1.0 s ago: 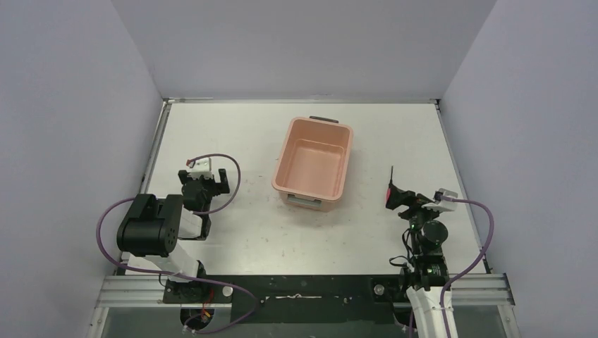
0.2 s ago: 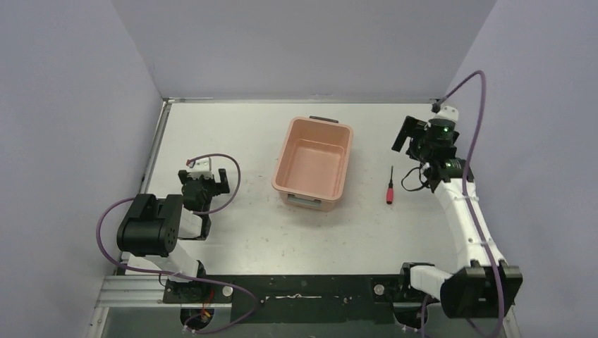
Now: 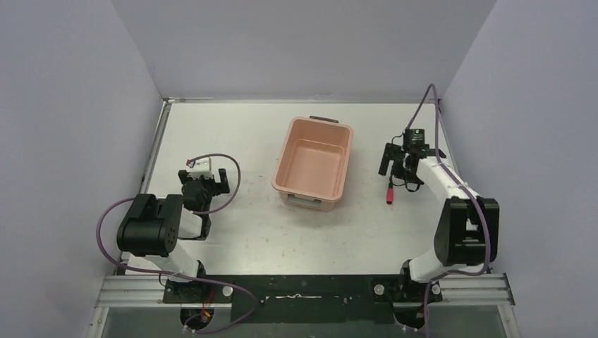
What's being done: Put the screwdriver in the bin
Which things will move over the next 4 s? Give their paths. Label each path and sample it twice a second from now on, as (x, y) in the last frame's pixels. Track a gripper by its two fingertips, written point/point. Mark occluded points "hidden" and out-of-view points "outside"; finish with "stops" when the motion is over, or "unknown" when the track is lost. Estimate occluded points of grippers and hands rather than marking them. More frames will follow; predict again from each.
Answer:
red-handled screwdriver: (391, 187) (379, 174) (333, 123) hidden (311, 178) stops
right gripper: (381, 173)/(414, 177) (375, 184)/(383, 185) (331, 147)/(338, 147) (310, 183)/(316, 183) (303, 188)/(329, 187) (318, 149)/(359, 148) (388, 172)/(430, 181) (388, 206)/(429, 219) (388, 204)/(429, 217)

